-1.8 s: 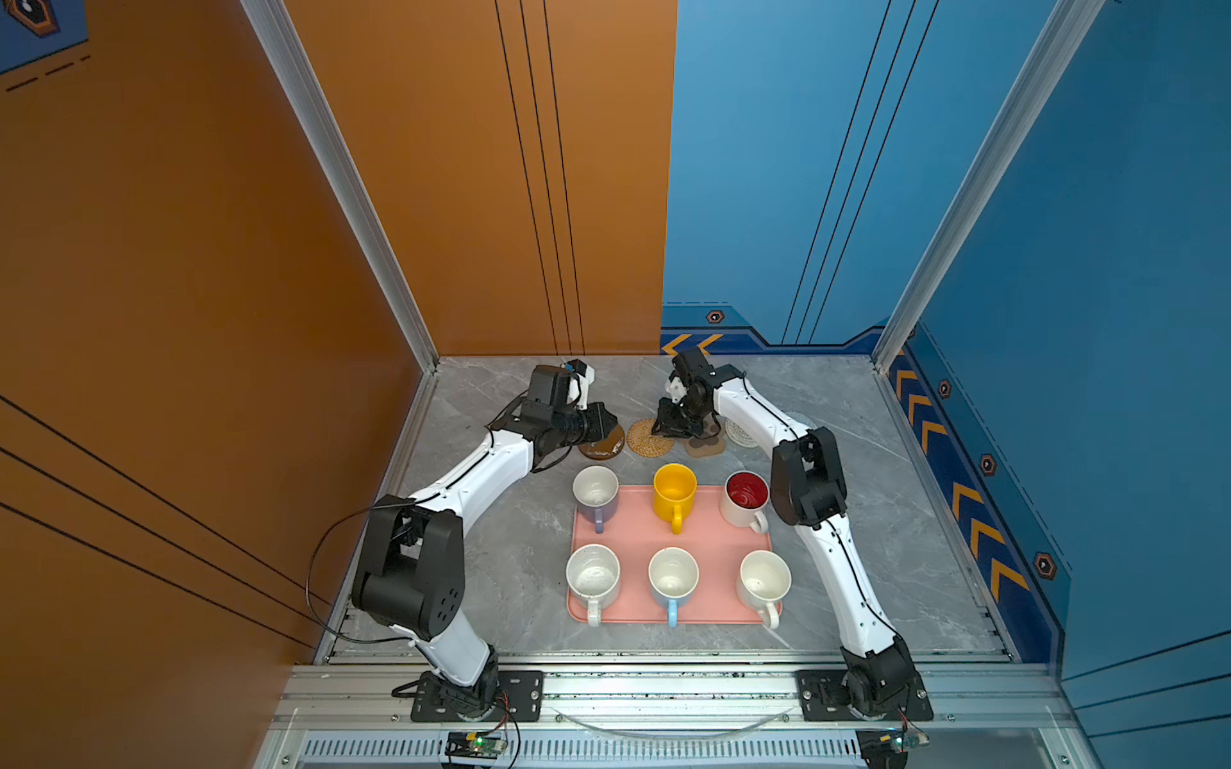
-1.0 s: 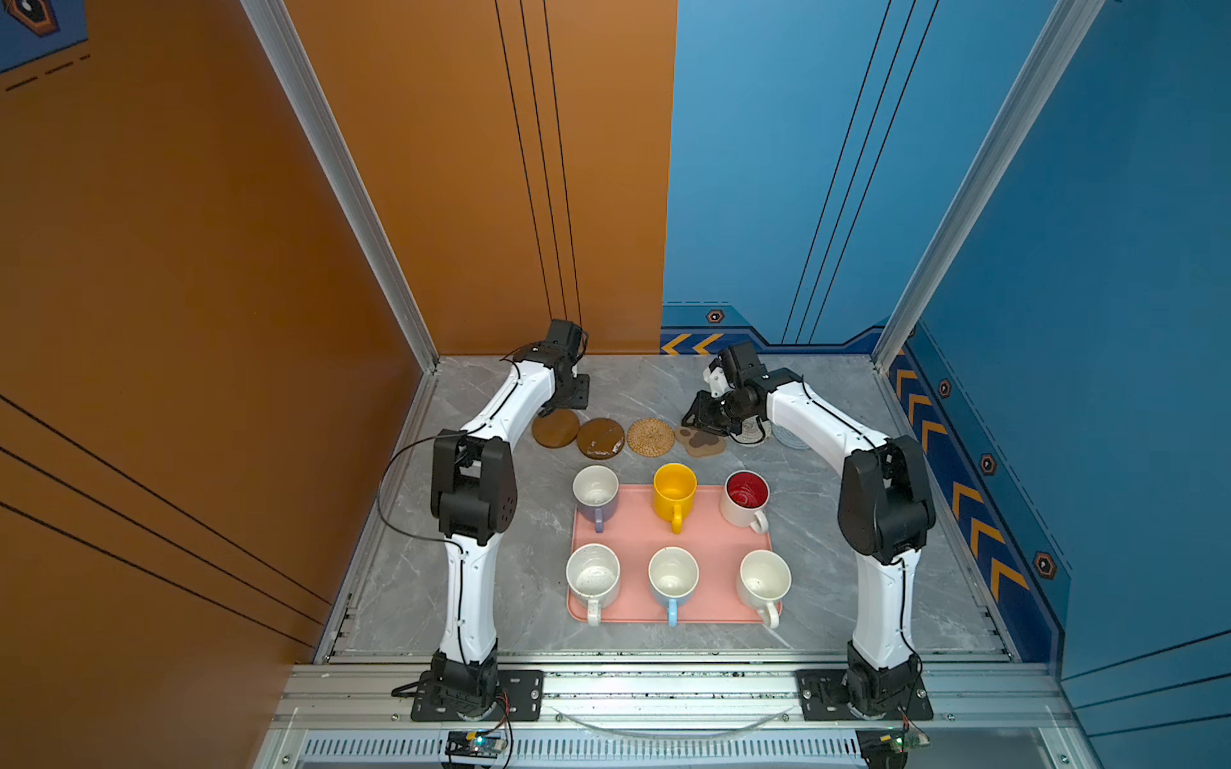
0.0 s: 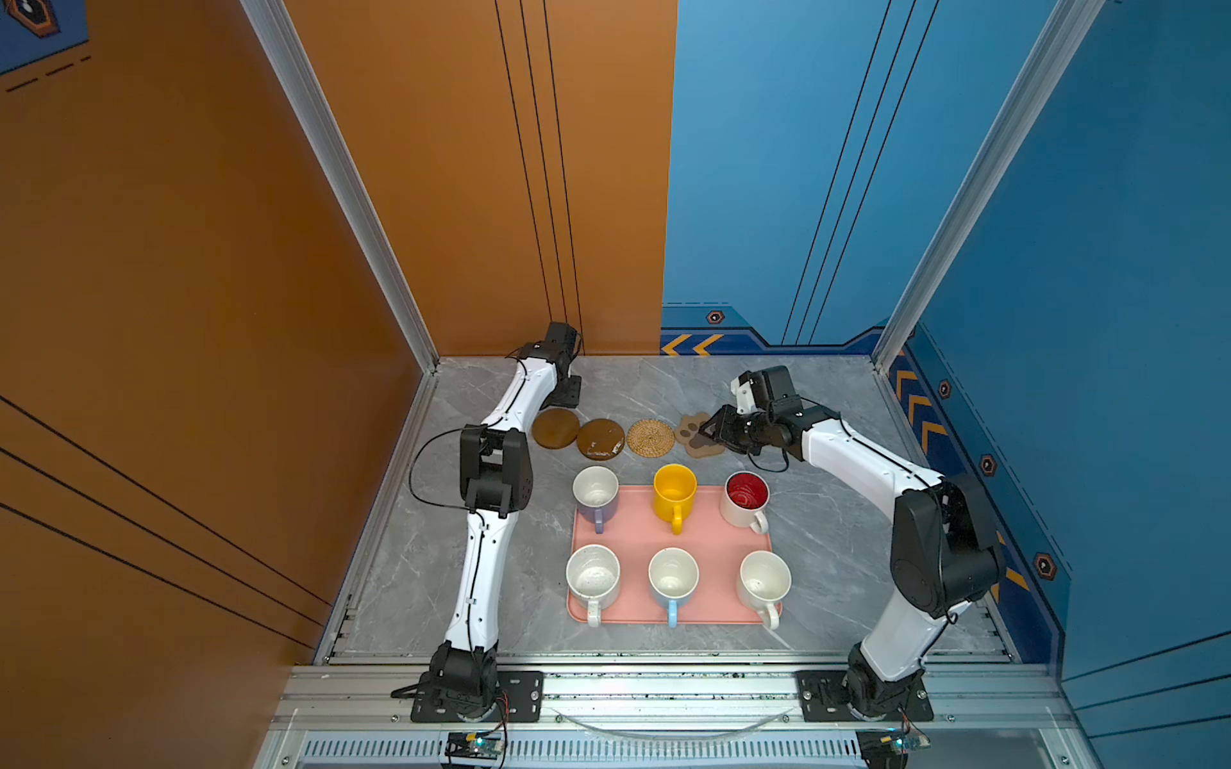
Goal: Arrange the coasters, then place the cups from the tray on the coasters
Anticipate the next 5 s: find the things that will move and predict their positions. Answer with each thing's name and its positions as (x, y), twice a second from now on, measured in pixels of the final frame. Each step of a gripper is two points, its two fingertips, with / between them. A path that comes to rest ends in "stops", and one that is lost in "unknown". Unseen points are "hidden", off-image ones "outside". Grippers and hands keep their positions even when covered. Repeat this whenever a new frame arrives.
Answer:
robot's left gripper: (550, 399)/(570, 401) (550, 406)/(569, 408) (551, 410)/(569, 412) (552, 416)/(570, 417) (546, 392)/(564, 391) (552, 406)/(569, 404) (552, 410)/(569, 409) (551, 414)/(568, 412) (549, 412)/(567, 411) (571, 390)/(590, 389) (594, 405)/(613, 406)
robot's right gripper: (702, 430)/(713, 435) (704, 438)/(714, 443) (704, 435)/(713, 440) (703, 435)/(713, 440) (704, 438)/(713, 443) (697, 440)/(706, 446) (692, 442)/(702, 447) (691, 442)/(700, 447) (704, 428)/(714, 433) (742, 396)/(750, 400) (740, 421)/(744, 422)

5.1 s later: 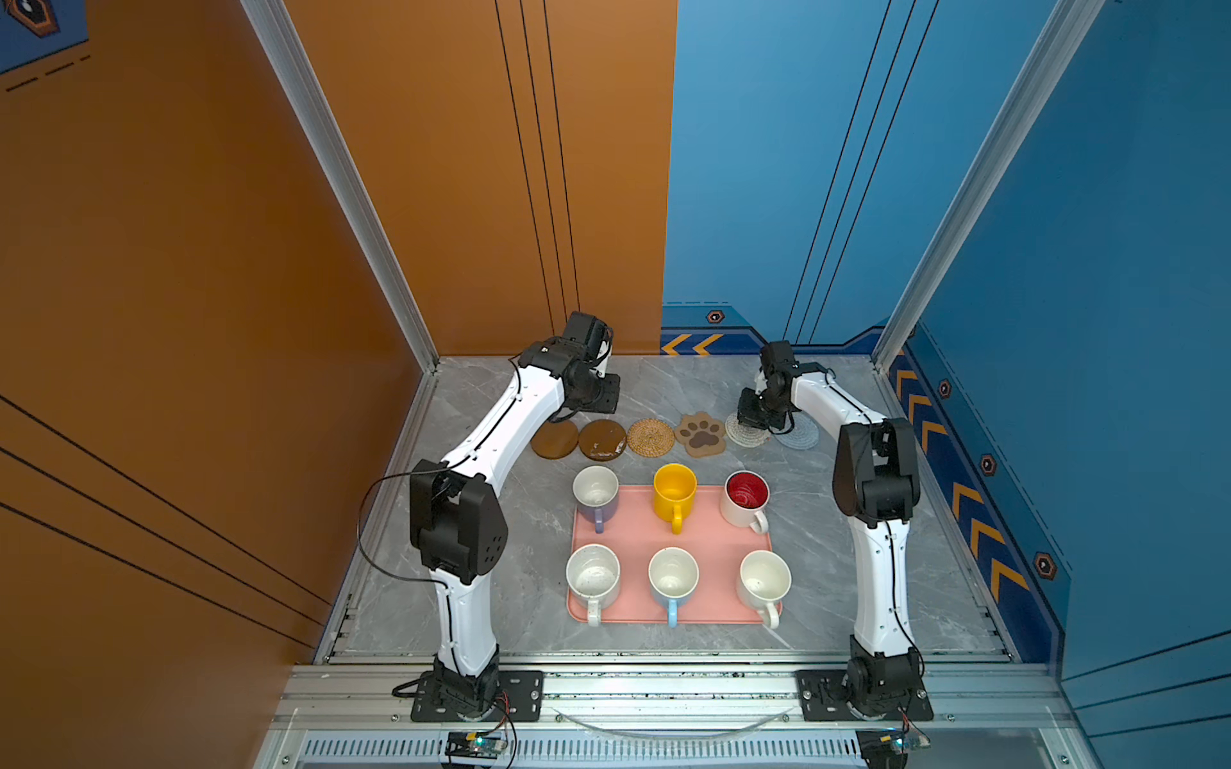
robot's left gripper: (597, 401)/(617, 403) (585, 407)/(607, 410) (572, 423)/(595, 425) (572, 419)/(596, 421) (571, 418)/(594, 420) (575, 410)/(598, 411) (574, 413)/(598, 413) (572, 418)/(597, 419) stops
robot's right gripper: (742, 422)/(745, 423) (744, 431)/(746, 431) (744, 439)/(745, 440) (746, 440)/(746, 440) (770, 418)/(772, 418) (794, 409)/(795, 410) (791, 418)/(793, 419) (798, 428)/(800, 429) (793, 430)/(794, 431) (790, 430)/(792, 431) (766, 410)/(770, 412)

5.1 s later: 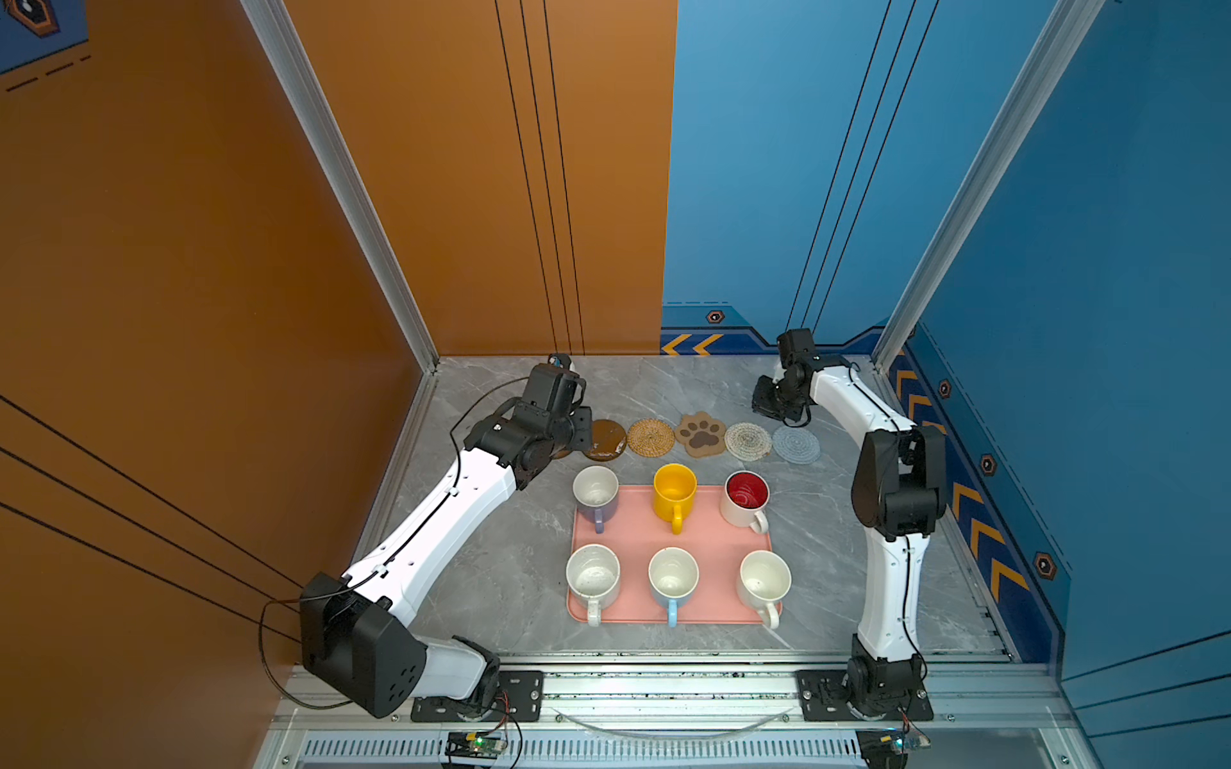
robot's left gripper: (564, 421)/(589, 421) (557, 417)/(583, 418) (550, 417)/(575, 417) (548, 419)/(574, 419) (548, 421)/(574, 421) (549, 422)/(574, 422) (549, 424)/(574, 424) (551, 419)/(577, 420) (569, 403)/(607, 410) (588, 428)/(629, 442) (588, 444)/(633, 461)
robot's right gripper: (757, 410)/(761, 412) (708, 411)/(712, 413) (709, 402)/(710, 403) (713, 408)/(715, 408) (714, 412)/(715, 413) (717, 418)/(718, 419) (721, 421)/(722, 422) (746, 380)/(753, 384) (765, 428)/(785, 431) (779, 478)/(810, 477) (779, 498)/(816, 499)

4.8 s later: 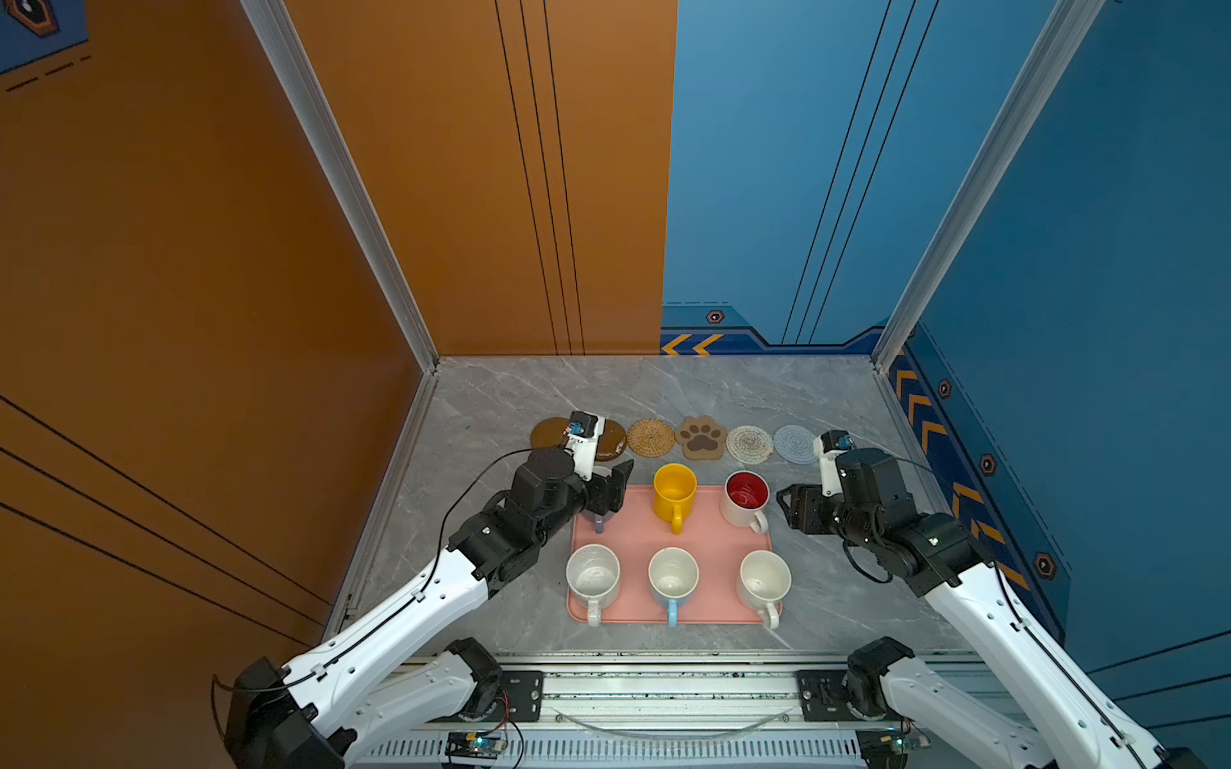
white mug with red interior: (746, 500) (746, 500) (746, 500) (746, 500) (745, 499) (742, 496) (741, 496) (741, 496) (749, 477) (773, 438) (795, 431)
robot's right gripper: (780, 497)/(815, 497) (776, 512)/(813, 513) (759, 530)/(793, 530) (755, 527)/(782, 528) (749, 522)/(773, 522) (745, 521)/(765, 521) (745, 521)/(753, 521) (744, 522)/(749, 521) (747, 509)/(753, 508) (770, 466)/(775, 466) (792, 452)/(797, 453)

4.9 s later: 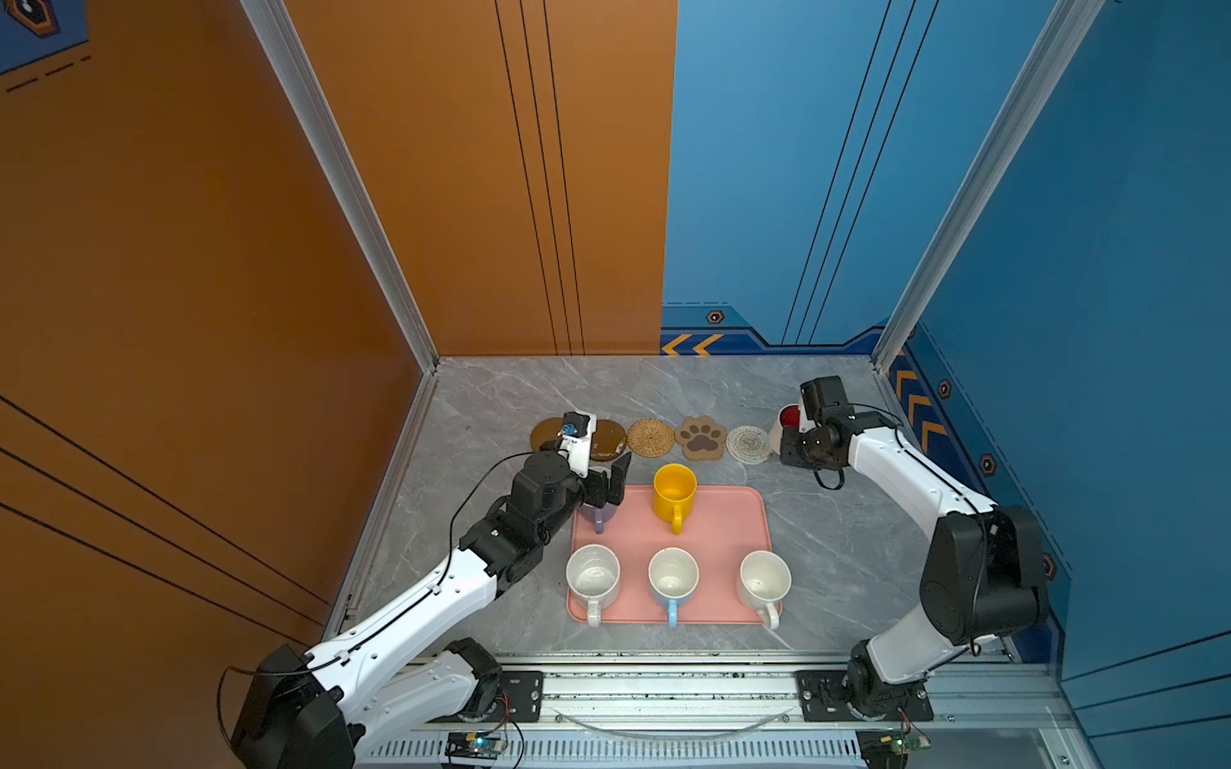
robot's left gripper: (580, 439)/(629, 455) (577, 438)/(626, 453) (575, 437)/(625, 452) (575, 439)/(624, 454) (573, 438)/(623, 453) (573, 438)/(623, 453) (571, 438)/(622, 453) (568, 439)/(618, 453) (567, 447)/(615, 460) (566, 473)/(609, 481) (569, 506)/(609, 509)
robot's right gripper: (790, 454)/(795, 455) (799, 448)/(804, 448) (798, 451)/(803, 451) (801, 449)/(805, 450) (804, 450)/(808, 451) (802, 451)/(807, 451) (802, 451)/(807, 451) (796, 442)/(822, 445) (775, 417)/(810, 419) (743, 421)/(780, 427) (750, 423)/(784, 433)

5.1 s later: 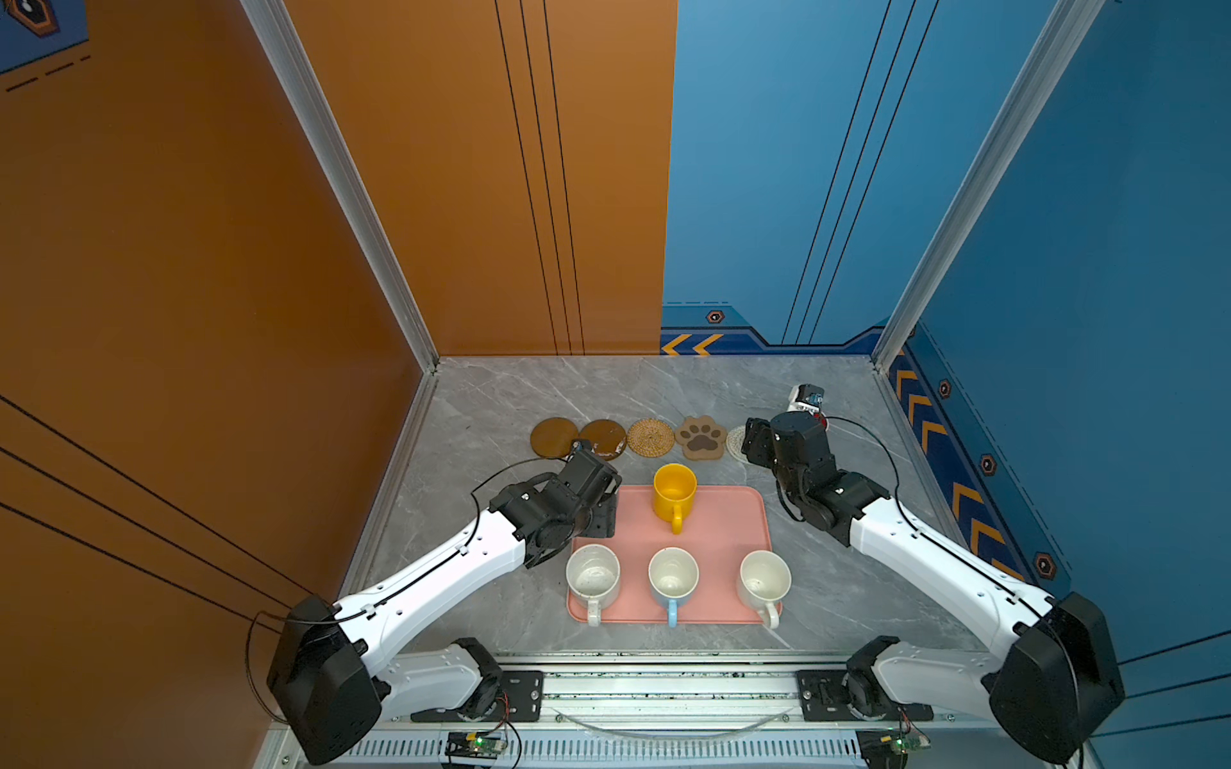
robot's left gripper: (571, 509)/(610, 512) (582, 515)/(615, 517) (588, 512)/(614, 513) (585, 515)/(605, 516) (591, 519)/(599, 519) (590, 517)/(598, 518) (581, 500)/(589, 500) (558, 459)/(566, 459) (549, 448)/(556, 447) stops

